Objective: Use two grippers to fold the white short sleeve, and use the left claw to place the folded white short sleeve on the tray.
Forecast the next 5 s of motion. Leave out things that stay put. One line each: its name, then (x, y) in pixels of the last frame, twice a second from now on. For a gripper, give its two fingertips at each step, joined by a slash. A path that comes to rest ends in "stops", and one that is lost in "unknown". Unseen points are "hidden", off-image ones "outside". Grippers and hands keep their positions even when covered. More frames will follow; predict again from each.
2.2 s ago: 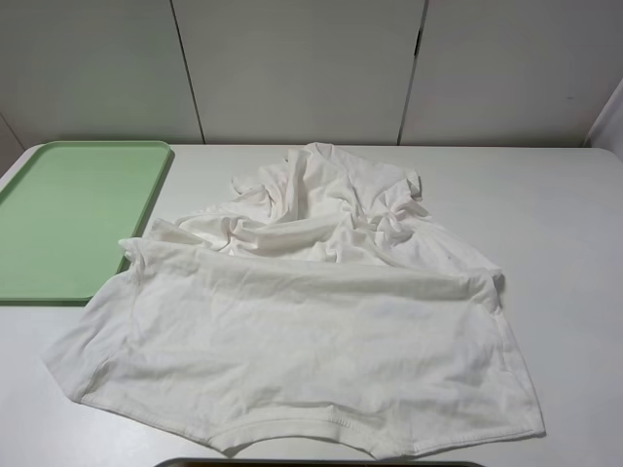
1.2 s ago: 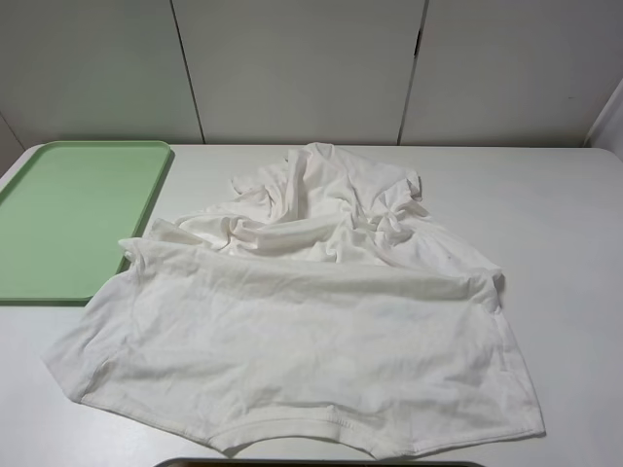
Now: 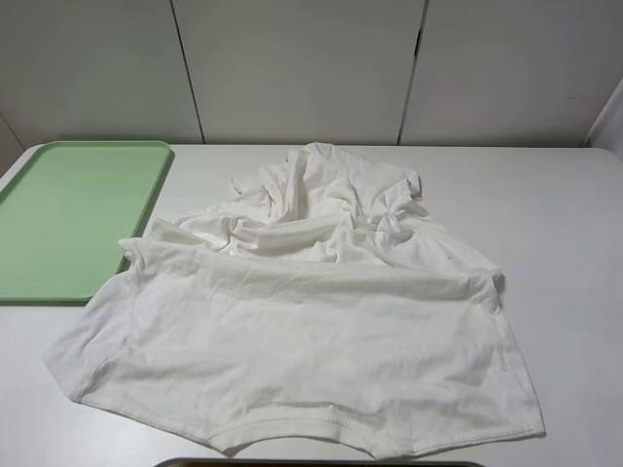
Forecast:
left gripper: outside outside outside (101, 261)/(116, 247) (122, 273)/(131, 251) (141, 284)/(146, 255) (148, 285)/(153, 257) (150, 284)/(155, 256) (156, 293)/(163, 263) (168, 301)/(174, 269) (175, 304)/(178, 271)
right gripper: outside outside outside (383, 258)/(401, 236) (397, 289)/(412, 261) (412, 316)/(422, 283) (421, 318)/(429, 285) (431, 332)/(439, 297) (436, 340)/(443, 303) stops

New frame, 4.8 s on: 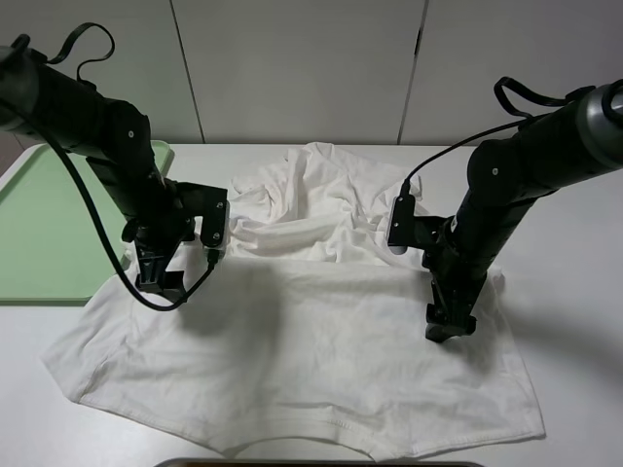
white short-sleeve shirt: (306, 317) (306, 317) (305, 313) (305, 311) (306, 305) (307, 290) (288, 269) (299, 214) (302, 134) (300, 119) (306, 123)
left gripper: (175, 301)/(178, 269) (174, 308)/(178, 275) (177, 294)/(181, 284) (177, 291)/(181, 286) (183, 274)/(187, 269) (172, 256)/(178, 251) (139, 242)/(147, 236) (102, 181)/(113, 174) (41, 59)/(55, 48) outside outside
right gripper: (435, 341)/(442, 304) (434, 341)/(441, 304) (429, 319)/(432, 308) (428, 314)/(430, 309) (429, 309)/(431, 304) (439, 275)/(441, 269) (464, 230)/(461, 223) (508, 184)/(502, 174) (530, 111)/(521, 99) (552, 42)/(540, 28) outside

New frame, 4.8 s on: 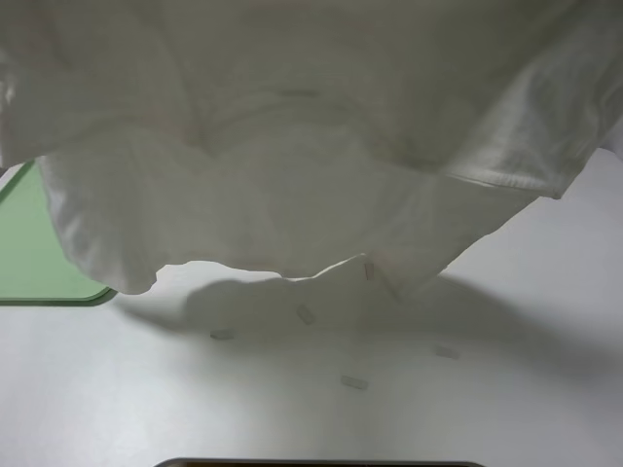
white short-sleeve shirt: (300, 119) (313, 130) (312, 159) (308, 207) (302, 267) (290, 263) (286, 234) (314, 219) (330, 214) (333, 235) (335, 261)
left gripper: outside outside outside outside outside outside (122, 135)/(128, 130) (166, 124)/(171, 119) (182, 131)/(188, 126) (178, 177)/(183, 172) (167, 214)/(172, 207)
right gripper: outside outside outside outside outside (552, 134)/(546, 125) (461, 107)/(457, 101) (470, 95)/(466, 88) (478, 112)/(474, 105) (482, 168)/(478, 161) (487, 225)/(483, 217)

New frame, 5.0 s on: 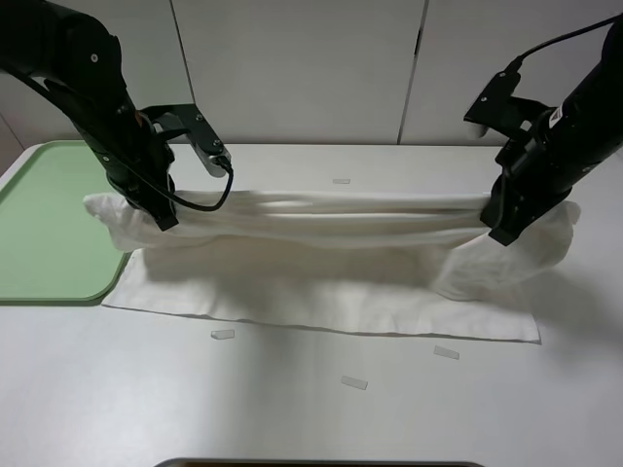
left gripper: (167, 214)/(172, 207) (170, 226)/(169, 205) (178, 230)/(171, 203) (190, 203)/(177, 182) (172, 170)/(156, 155) (120, 160)/(108, 144) (49, 137)/(41, 121) outside outside outside outside
right gripper: (487, 225)/(483, 217) (496, 254)/(507, 232) (503, 273)/(523, 241) (504, 276)/(525, 243) (497, 278)/(522, 244) (483, 280)/(515, 246) (471, 283)/(510, 247) (467, 281)/(525, 251) (461, 278)/(522, 252) (459, 277)/(521, 251) (455, 270)/(518, 248)

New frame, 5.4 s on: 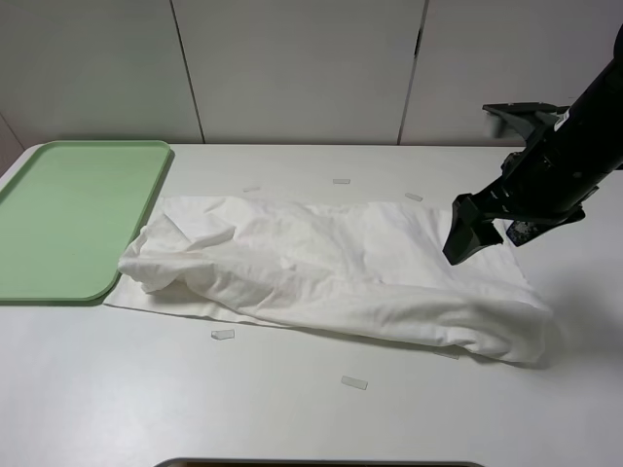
white short-sleeve shirt: (331, 272) (331, 272) (331, 272) (331, 272) (334, 271) (349, 271) (391, 260) (463, 236) (492, 228) (473, 241) (452, 245)
right gripper: (451, 263)/(516, 244) (472, 261)/(542, 246) (484, 270)/(553, 261) (483, 281)/(547, 275) (489, 278)/(522, 274) (508, 273)/(524, 271) (544, 238)/(550, 236) (582, 186)/(588, 184) outside (550, 193)/(556, 192) (497, 207)/(512, 201)

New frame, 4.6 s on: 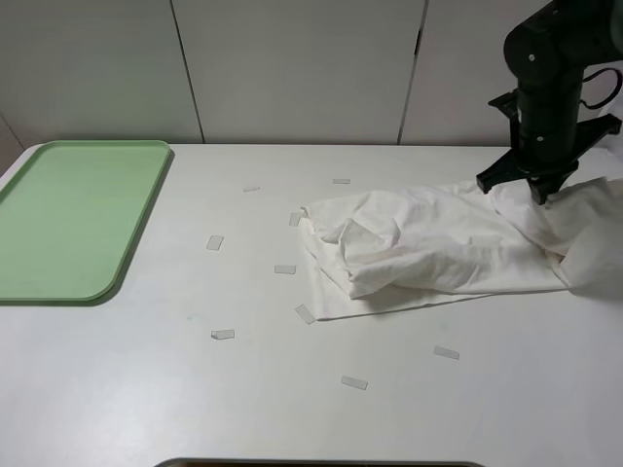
white short-sleeve shirt: (471, 243) (447, 246) (433, 246) stops
right gripper: (538, 203)/(544, 202) (486, 207)/(504, 200) (459, 210)/(506, 189) (463, 177)/(538, 147) (468, 143)/(548, 111) (469, 141)/(548, 109) (504, 181)/(584, 155) outside outside outside outside

